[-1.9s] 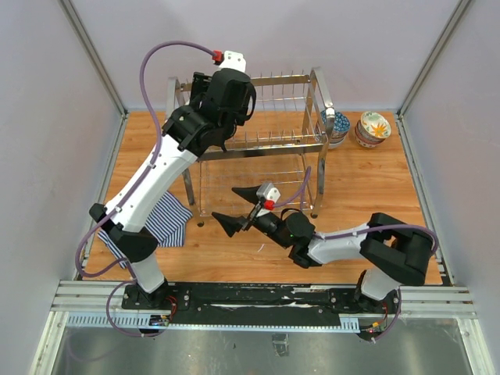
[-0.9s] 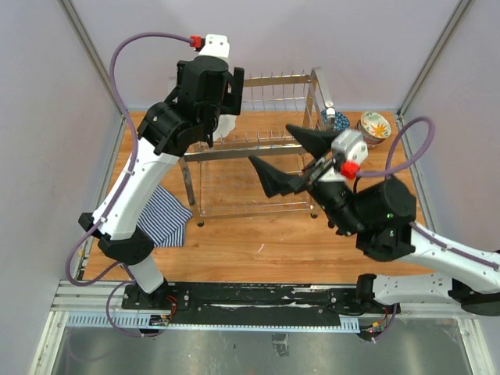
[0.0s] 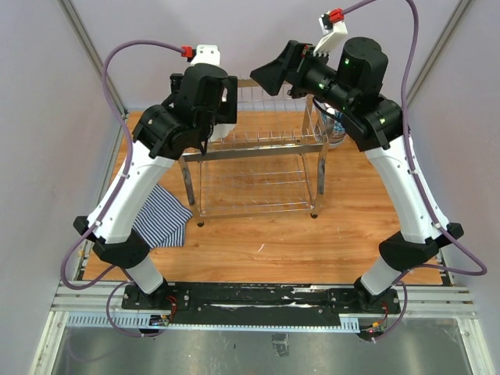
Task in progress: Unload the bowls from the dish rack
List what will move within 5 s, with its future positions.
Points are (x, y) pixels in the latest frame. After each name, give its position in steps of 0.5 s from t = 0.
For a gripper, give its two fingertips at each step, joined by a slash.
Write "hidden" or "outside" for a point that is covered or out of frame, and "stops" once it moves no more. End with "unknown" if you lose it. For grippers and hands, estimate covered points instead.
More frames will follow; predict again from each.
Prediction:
robot's left gripper: (191, 103)/(225, 104) (194, 109)/(227, 110) (194, 111)/(228, 111) (196, 114)/(228, 116) (203, 114)/(225, 115) (203, 114)/(223, 115) (199, 115)/(219, 116) (195, 113)/(215, 114) (194, 114)/(214, 114) (191, 114)/(215, 115) (191, 116)/(219, 120)
robot's right gripper: (251, 74)/(276, 73) (237, 80)/(258, 85) (235, 79)/(254, 88) (233, 84)/(252, 95) (229, 92)/(248, 103) (227, 93)/(245, 105) (223, 96)/(241, 109) (216, 98)/(233, 112) (213, 96)/(230, 110) (212, 96)/(227, 111) (210, 91)/(224, 107)

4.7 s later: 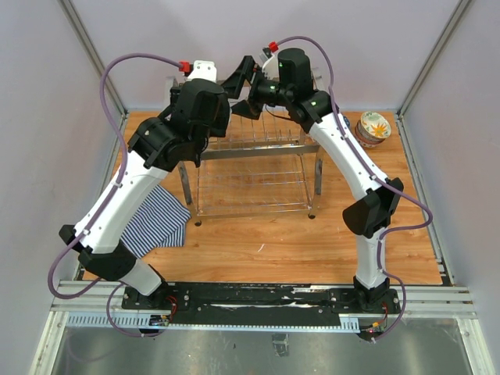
robot's left gripper: (187, 116)/(215, 117) (194, 115)/(222, 121) (193, 113)/(224, 121) (188, 113)/(219, 120) (187, 111)/(217, 118) (188, 106)/(214, 112) (188, 102)/(211, 108) (185, 104)/(209, 109) (182, 107)/(208, 112) (177, 110)/(209, 114) (175, 110)/(209, 114)
robot's right gripper: (211, 95)/(227, 110) (209, 89)/(222, 105) (208, 86)/(220, 103) (204, 85)/(216, 103) (204, 82)/(215, 101) (199, 83)/(210, 102) (198, 81)/(208, 100) (198, 78)/(206, 97) stops

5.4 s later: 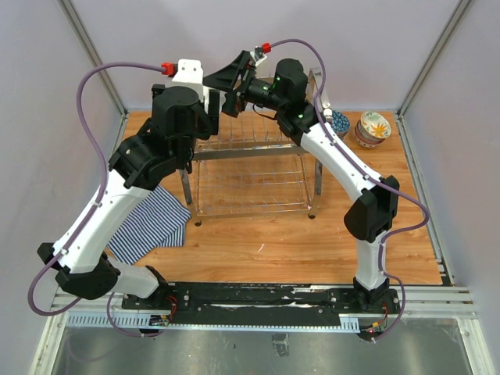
white scalloped bowl: (203, 104) (203, 104) (201, 103) (198, 106) (198, 106) (198, 106) (197, 106) (197, 106) (195, 103) (192, 96) (193, 88)
robot's left gripper: (174, 106)/(208, 109) (154, 98)/(190, 93) (150, 104)/(185, 97) (144, 107)/(177, 98) (143, 108)/(176, 99) (142, 108)/(175, 100) (142, 108)/(175, 100) (141, 109)/(174, 100) (140, 109)/(173, 100) (139, 108)/(172, 99) (125, 105)/(158, 92)
robot's right gripper: (200, 82)/(206, 101) (201, 81)/(205, 98) (203, 82)/(205, 94) (203, 82)/(204, 92) (200, 82)/(202, 91) (200, 85)/(201, 91) (200, 87)/(201, 92) (199, 88)/(200, 92) (200, 90)/(200, 91) (197, 81)/(197, 82) (197, 74)/(197, 74)

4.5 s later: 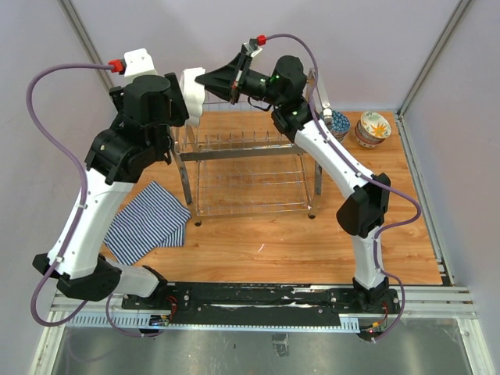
white scalloped bowl: (192, 96) (193, 87) (202, 74) (253, 59) (305, 48) (367, 70) (378, 128) (375, 161) (369, 170) (366, 175) (363, 179)
robot's left gripper: (138, 108)/(171, 98) (125, 105)/(158, 92) (123, 109)/(156, 96) (127, 108)/(159, 95) (132, 109)/(164, 96) (136, 110)/(167, 98) (139, 115)/(171, 103) (143, 134)/(175, 122) (151, 158)/(181, 146) (154, 170)/(183, 158) (156, 173)/(185, 161)
robot's right gripper: (197, 80)/(197, 81) (197, 73)/(197, 74) (207, 61)/(207, 62) (248, 34)/(247, 34) (307, 40)/(307, 40) (364, 60)/(364, 61) (370, 119)/(370, 120) (361, 153)/(361, 153) (354, 157)/(355, 158) (351, 166)/(351, 166) (346, 172)/(347, 172)

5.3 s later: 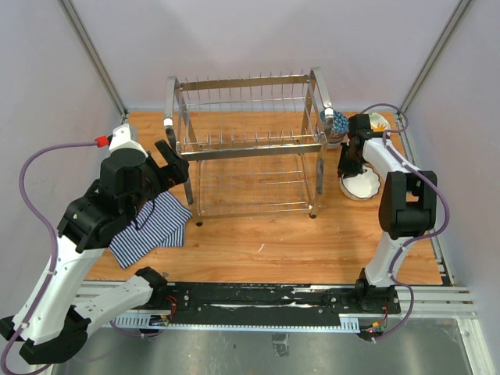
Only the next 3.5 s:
robot's left gripper: (156, 173)/(185, 161) (154, 174)/(183, 162) (160, 173)/(188, 163) (160, 176)/(186, 164) (161, 188)/(186, 176) (167, 187)/(191, 174) (163, 185)/(187, 173) (158, 187)/(180, 177)
robot's right gripper: (341, 176)/(344, 177) (335, 178)/(344, 180) (333, 160)/(357, 166) (352, 157)/(379, 171) (358, 192)/(384, 209) (356, 215)/(382, 231) (352, 215)/(380, 224) (357, 219)/(385, 225)

